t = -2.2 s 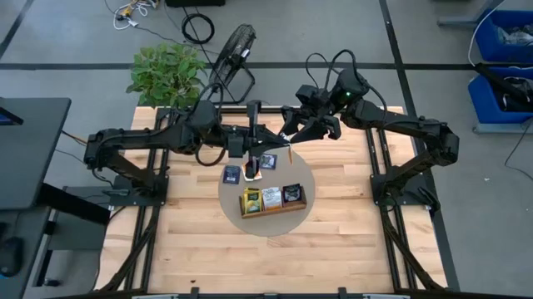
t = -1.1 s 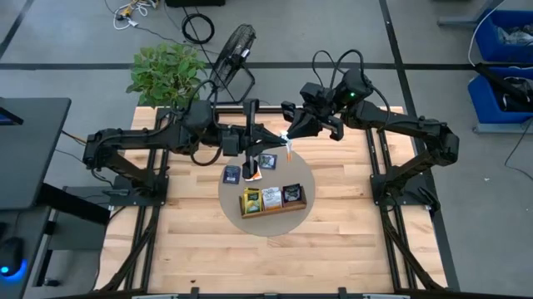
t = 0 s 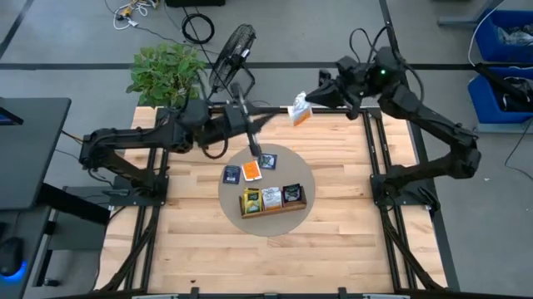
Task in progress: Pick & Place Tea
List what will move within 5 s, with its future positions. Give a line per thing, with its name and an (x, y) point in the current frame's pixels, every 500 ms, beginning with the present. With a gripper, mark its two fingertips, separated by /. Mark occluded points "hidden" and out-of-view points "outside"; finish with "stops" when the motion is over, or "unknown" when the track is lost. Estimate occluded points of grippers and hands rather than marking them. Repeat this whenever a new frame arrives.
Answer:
white and orange tea packet: (300, 110) (290, 121) (288, 119) (287, 115) (286, 116) (286, 117) (285, 117) (280, 119) (272, 140) (274, 156) (276, 172)
robot's left gripper: (280, 108)/(281, 110) (271, 98)/(272, 100) (271, 110)/(273, 117) (276, 112)/(279, 121) (280, 115)/(280, 124) (280, 114)/(280, 119) (280, 113)/(280, 113) (277, 113)/(277, 113) (269, 140)/(269, 140) (271, 155)/(271, 155) (277, 170)/(277, 171)
robot's right gripper: (305, 99)/(305, 99) (293, 115)/(293, 115) (293, 112)/(293, 112) (293, 108)/(293, 108) (290, 108)/(290, 108) (290, 108)/(290, 108) (290, 107)/(290, 107) (290, 111)/(290, 111) (297, 121)/(295, 110) (293, 135)/(290, 122) (292, 152)/(288, 139)

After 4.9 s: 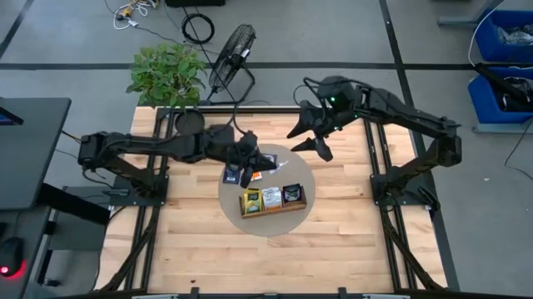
white and orange tea packet: (277, 167) (274, 186) (273, 198) stops
robot's left gripper: (276, 167)/(276, 167) (274, 182)/(274, 183) (279, 201)/(279, 201) (279, 206)/(279, 206) (277, 202)/(277, 202) (277, 206)/(277, 206) (274, 203)/(274, 203) (275, 197)/(275, 197) (275, 194)/(275, 197) (274, 189)/(275, 196) (270, 173)/(272, 181)

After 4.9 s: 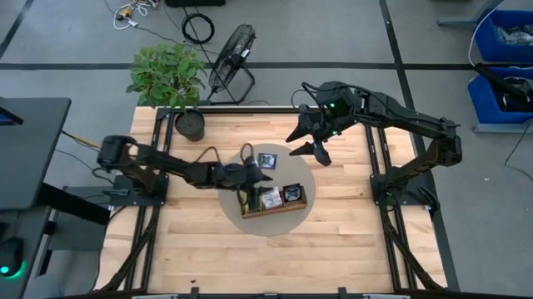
robot's left gripper: (273, 180)/(274, 189) (242, 170)/(245, 177) (234, 160)/(235, 169) (236, 166)/(234, 174) (234, 165)/(233, 173) (234, 168)/(233, 172) (234, 169)/(233, 169) (231, 169)/(230, 173) (235, 165)/(231, 176) (235, 166)/(230, 179) (233, 172)/(229, 180)

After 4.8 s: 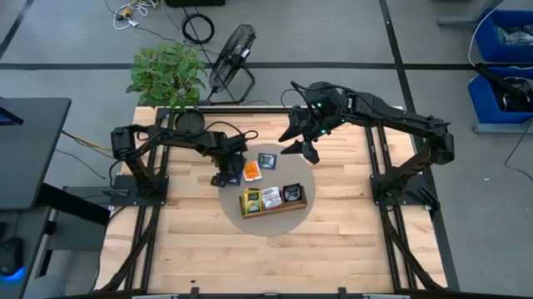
dark blue tea packet: (233, 177) (234, 177) (232, 169) (250, 150) (266, 141) (267, 138) (267, 134) (266, 134) (266, 135) (269, 133) (284, 125)
robot's left gripper: (234, 169)/(229, 181) (231, 176)/(230, 178) (229, 169)/(228, 169) (248, 151)/(248, 151) (265, 145)/(265, 145) (269, 140)/(269, 140) (268, 135)/(268, 135) (268, 135)/(268, 135) (268, 135)/(268, 135) (269, 134)/(268, 138) (268, 139)/(268, 142)
robot's right gripper: (281, 154)/(279, 142) (281, 154)/(279, 142) (281, 153)/(278, 141) (282, 153)/(279, 141) (282, 139)/(277, 125) (281, 137)/(276, 123) (273, 133)/(267, 120) (271, 132)/(266, 122) (268, 126)/(268, 125) (272, 120)/(271, 120) (291, 112)/(291, 112)

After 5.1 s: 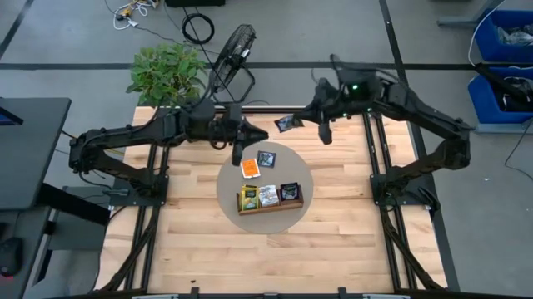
dark blue tea packet: (288, 123) (285, 135) (286, 128) (284, 135) (277, 143) (277, 140) (279, 135) (281, 123) (274, 121) stops
robot's left gripper: (268, 134)/(268, 137) (275, 129)/(276, 135) (279, 127)/(282, 139) (275, 125)/(277, 138) (278, 128)/(280, 140) (278, 134)/(278, 137) (277, 135)/(277, 135) (281, 120)/(281, 120) (270, 116)/(270, 116) stops
robot's right gripper: (294, 116)/(294, 116) (288, 127)/(288, 127) (287, 129)/(287, 129) (288, 130)/(288, 130) (281, 135)/(281, 135) (281, 134)/(281, 134) (285, 133)/(285, 127) (310, 113)/(311, 100) (286, 116)/(285, 104) (279, 117)/(278, 109) (279, 114)/(279, 113)

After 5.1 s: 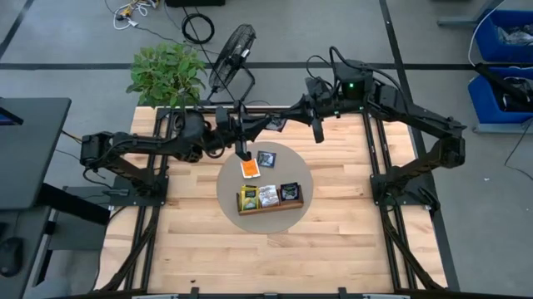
dark blue tea packet: (276, 123) (281, 145) (287, 167) (291, 185) (290, 188) (289, 191) stops
robot's left gripper: (270, 117)/(270, 118) (270, 119)/(271, 121) (265, 122)/(265, 125) (263, 121)/(263, 123) (263, 121)/(263, 123) (263, 122)/(264, 124) (263, 122)/(264, 124) (263, 122)/(264, 124) (263, 128)/(264, 131) (247, 151)/(247, 153) (243, 154)/(244, 156)
robot's right gripper: (281, 114)/(281, 114) (304, 123)/(304, 123) (296, 162)/(296, 162) (296, 182)/(296, 182) (293, 187)/(293, 187) (292, 190)/(292, 190) (294, 192)/(293, 189) (292, 189)/(291, 183) (291, 178)/(291, 172) (284, 153)/(285, 145) (273, 162)/(273, 151)

